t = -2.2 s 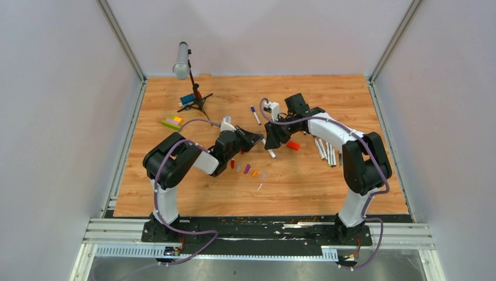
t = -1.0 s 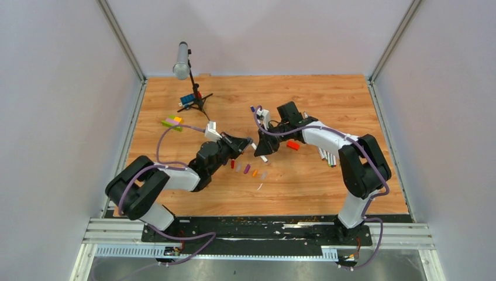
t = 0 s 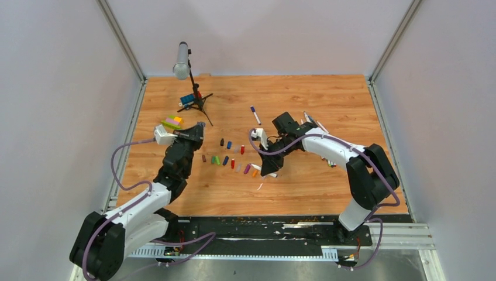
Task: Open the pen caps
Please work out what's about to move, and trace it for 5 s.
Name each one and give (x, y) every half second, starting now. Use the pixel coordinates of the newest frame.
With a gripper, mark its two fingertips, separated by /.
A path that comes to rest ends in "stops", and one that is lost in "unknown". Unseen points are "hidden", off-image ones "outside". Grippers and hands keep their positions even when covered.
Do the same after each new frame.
white marker pen body: (264, 171) (276, 160) (287, 150) (297, 141) (299, 140) (315, 130) (330, 121) (331, 122) (329, 126) hidden hidden
grey-blue pen cap: (201, 124) hidden hidden hidden hidden hidden (246, 151) stops
robot's left gripper: (201, 123)/(201, 123) (224, 139)/(224, 139) (252, 146)/(252, 146) (251, 151)/(251, 151) (244, 151)/(248, 152) (237, 148)/(247, 151) (214, 154)/(234, 158) (208, 156)/(228, 159) stops
robot's right gripper: (262, 174)/(262, 172) (278, 157)/(278, 156) (291, 144)/(292, 143) (293, 144)/(294, 143) (294, 143)/(295, 142) (308, 136)/(309, 135) (329, 120)/(331, 119) (328, 124)/(330, 124) (327, 127)/(331, 125) (315, 116)/(318, 114) (272, 112)/(275, 110)

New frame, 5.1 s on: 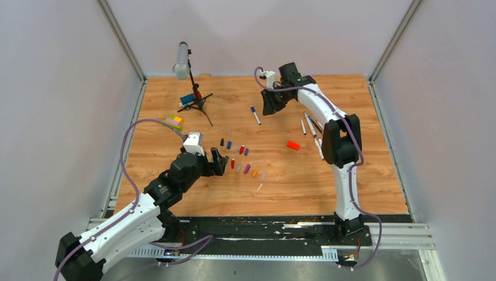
white marker pen with blue end: (257, 116) (257, 116) (258, 116) (265, 126) (274, 138) (278, 146) (276, 150) (274, 154) stops
dark blue pen cap: (253, 109) hidden hidden hidden hidden hidden (267, 143) (266, 145) (264, 150) (264, 150) hidden
robot's left gripper: (207, 157)/(226, 158) (205, 156)/(224, 157) (204, 156)/(224, 157) (205, 157)/(224, 157) (209, 158)/(227, 159) (214, 160)/(232, 159) (233, 161)/(246, 158) (253, 150)/(261, 142) (260, 148)/(266, 141) (266, 147)/(266, 147) (268, 145)/(268, 145)
robot's right gripper: (265, 114)/(269, 112) (255, 113)/(258, 110) (256, 114)/(258, 113) (266, 127)/(267, 126) (275, 143)/(277, 141) (277, 144)/(277, 144) (277, 151)/(277, 151) (271, 157)/(272, 157) (269, 156)/(269, 156) (268, 156)/(268, 156) (266, 160)/(268, 156)

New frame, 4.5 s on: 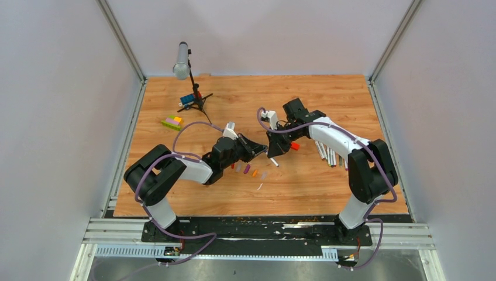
white marker pen with blue end: (271, 158) (273, 158) (270, 167) (274, 167) (286, 157) (290, 153) (291, 153) (292, 152) (292, 152) (293, 151) (304, 144)
dark blue pen cap: (264, 150) hidden (219, 117) (224, 127) (241, 142) hidden hidden hidden (253, 154) stops
robot's left gripper: (266, 147)/(266, 147) (268, 145)/(268, 145) (242, 130)/(242, 130) (221, 121)/(221, 121) (238, 140)/(238, 140) (255, 148)/(255, 148) (257, 151)/(257, 151) (254, 153)/(255, 153) (252, 154)/(254, 155) (252, 153)/(255, 154) (243, 147)/(255, 151)
robot's right gripper: (268, 156)/(268, 156) (266, 160)/(268, 156) (262, 161)/(262, 161) (267, 172)/(267, 172) (281, 157)/(282, 156) (285, 153)/(285, 153) (286, 153)/(286, 152) (286, 152)/(287, 152) (287, 152)/(287, 152) (287, 152)/(287, 151) (297, 146)/(297, 145)

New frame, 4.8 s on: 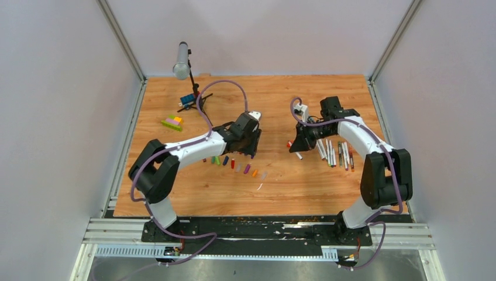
white marker pen with blue end: (295, 150) (322, 132) (339, 121) (339, 121) (336, 125) stops
robot's left gripper: (248, 149)/(256, 151) (225, 151)/(245, 155) (209, 151)/(230, 154) (206, 154)/(226, 156) (205, 154)/(225, 156) (203, 151)/(223, 152) (175, 147)/(190, 136) (153, 118)/(172, 109) (147, 114)/(168, 106) (149, 118)/(172, 112) (143, 118)/(168, 113)
robot's right gripper: (290, 150)/(291, 149) (319, 136)/(319, 136) (337, 117)/(338, 117) (336, 123)/(338, 122) (335, 124)/(338, 122) (336, 118)/(340, 116) (354, 110)/(375, 106) (360, 97)/(381, 93) (361, 101)/(387, 97) stops

